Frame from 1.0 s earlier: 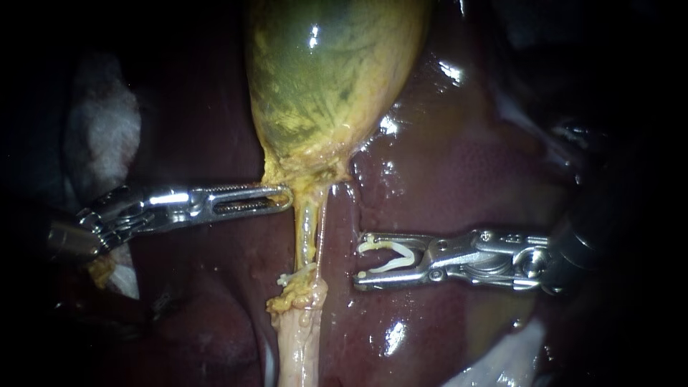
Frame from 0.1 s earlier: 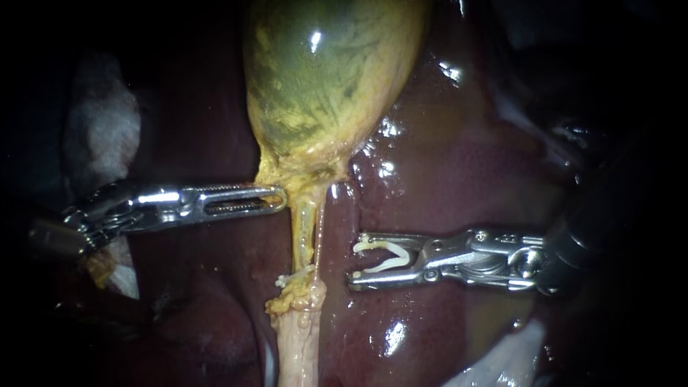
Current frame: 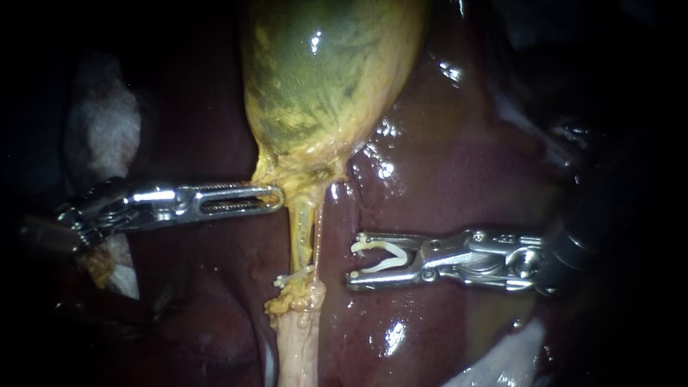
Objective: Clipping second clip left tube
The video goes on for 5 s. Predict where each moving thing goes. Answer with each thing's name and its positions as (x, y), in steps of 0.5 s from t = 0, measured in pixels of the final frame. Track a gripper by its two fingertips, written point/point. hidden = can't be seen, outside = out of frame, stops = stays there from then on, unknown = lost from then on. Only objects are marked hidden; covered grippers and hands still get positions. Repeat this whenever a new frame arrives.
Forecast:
white surgical clip: (380, 256) (347, 247) (324, 248) (322, 254) (321, 254) (320, 250) (319, 247) (307, 250) (298, 259) (294, 264) (294, 266)
right gripper: (354, 238)/(345, 283) (329, 231)/(310, 269) (306, 232)/(287, 267) (305, 238)/(288, 272) (306, 239)/(288, 271) (308, 236)/(287, 267) (311, 233)/(286, 262) (300, 237)/(274, 265) (291, 247)/(266, 272) (283, 254)/(263, 274) (278, 258)/(265, 274)

